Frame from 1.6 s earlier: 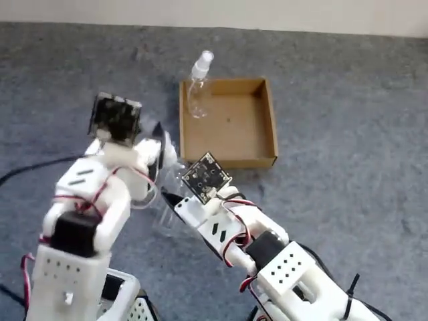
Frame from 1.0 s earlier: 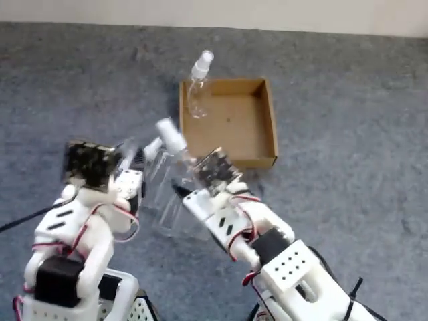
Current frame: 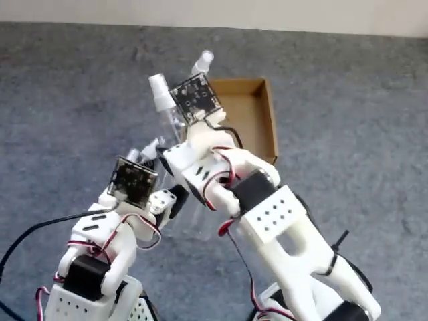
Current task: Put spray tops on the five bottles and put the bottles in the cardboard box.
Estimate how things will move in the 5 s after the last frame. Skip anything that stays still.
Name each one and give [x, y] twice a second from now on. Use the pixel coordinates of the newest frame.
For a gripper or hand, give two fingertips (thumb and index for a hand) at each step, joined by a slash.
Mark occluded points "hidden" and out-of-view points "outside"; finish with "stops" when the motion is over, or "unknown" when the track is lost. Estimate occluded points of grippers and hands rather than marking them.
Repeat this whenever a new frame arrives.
clear plastic bottle: [178, 138] [210, 117] [235, 96] [232, 85] [234, 92] [236, 92] [236, 92] [237, 92] [238, 93] [238, 101] [236, 106]
white spray top with tube: [168, 108] [209, 87] [241, 67] [236, 58] [238, 65] [239, 64] [240, 63] [242, 58] [244, 54] [237, 58] [231, 62]
left gripper: [186, 187]/[160, 171] [168, 173]/[150, 165] [152, 161]/[142, 160] [147, 158]/[139, 158] stops
right gripper: [156, 148]/[186, 133] [192, 121]/[220, 112] [220, 94]/[247, 91] [221, 75]/[245, 75] [223, 86]/[246, 84] [224, 86]/[247, 84] [224, 86]/[248, 84] [224, 87]/[250, 85] [225, 87]/[252, 85] [225, 88]/[254, 86] [224, 77]/[255, 75]

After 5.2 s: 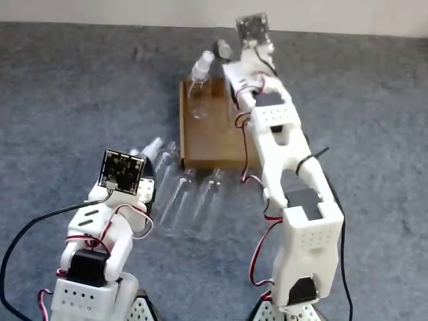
clear plastic bottle: [234, 106] [234, 107] [242, 107] [230, 108] [233, 109] [235, 110] [237, 110] [235, 112] [232, 114] [226, 116] [226, 115]
right gripper: [224, 69]/[254, 68] [219, 70]/[244, 66] [231, 58]/[251, 62] [235, 57]/[256, 59] [231, 62]/[252, 62] [226, 67]/[248, 66] [221, 72]/[244, 70] [227, 79]/[250, 76] [235, 84]/[258, 82] [254, 84]/[277, 83] [282, 70]/[306, 70]

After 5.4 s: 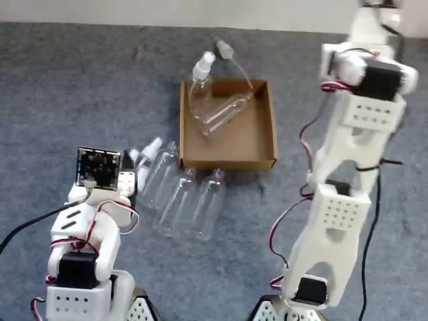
clear plastic bottle: [225, 114] [225, 115] [225, 116] [225, 116] [225, 116] [228, 118] [236, 118] [261, 114] [304, 163] hidden [308, 177]
left gripper: [126, 150]/[117, 151] [129, 169]/[120, 169] [132, 177]/[124, 176] stops
right gripper: [328, 67]/[354, 71] [280, 81]/[306, 87] [230, 96]/[255, 106] [217, 102]/[240, 116] [216, 102]/[238, 118] [219, 108]/[238, 121] [227, 110]/[246, 121] [252, 103]/[272, 112] [292, 155]/[315, 159] [297, 179]/[322, 178] [294, 150]/[321, 148]

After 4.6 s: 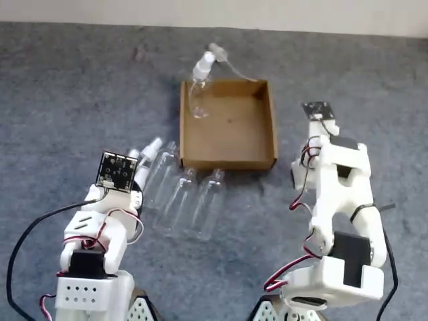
left gripper: [134, 180]/[126, 179] [134, 180]/[126, 179] [134, 180]/[126, 180] [134, 181]/[126, 180] [134, 181]/[126, 181] [134, 181]/[126, 181] [134, 181]/[126, 181] [134, 181]/[126, 181] [134, 181]/[126, 181] [129, 186]/[120, 185] [121, 191]/[113, 191]
right gripper: [296, 182]/[321, 180] [293, 142]/[321, 140] [262, 107]/[286, 105] [246, 92]/[268, 90] [249, 94]/[270, 92] [264, 96]/[283, 95] [270, 102]/[287, 101] [284, 97]/[301, 98] [307, 121]/[325, 123] [305, 150]/[324, 150] [297, 178]/[317, 177]

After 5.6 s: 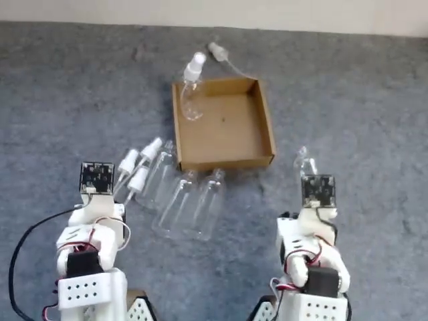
white spray top with tube: [229, 63] [229, 63] [229, 63] [229, 63] [235, 62] [248, 60] [262, 61] [293, 88] [346, 174] [333, 191] [333, 191]
right gripper: [286, 213]/[308, 209] [285, 218]/[307, 214] [283, 223]/[306, 220] stops
hand on the right: outside outside outside outside outside outside [283, 37]/[278, 25] [311, 95]/[304, 72] [379, 199]/[384, 193] outside outside

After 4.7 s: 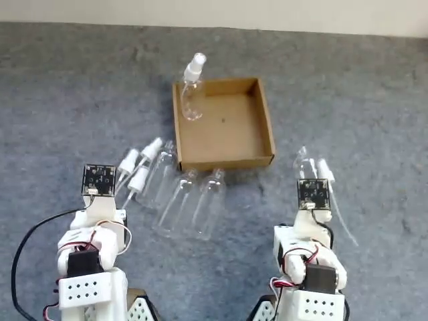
right gripper: [283, 224]/[306, 221] [283, 224]/[306, 221] [283, 224]/[306, 221] [283, 224]/[306, 221] [283, 224]/[306, 221] [283, 224]/[306, 221] [283, 224]/[306, 221] [283, 224]/[306, 221] [282, 224]/[305, 220] [279, 206]/[304, 204] [278, 183]/[304, 182]

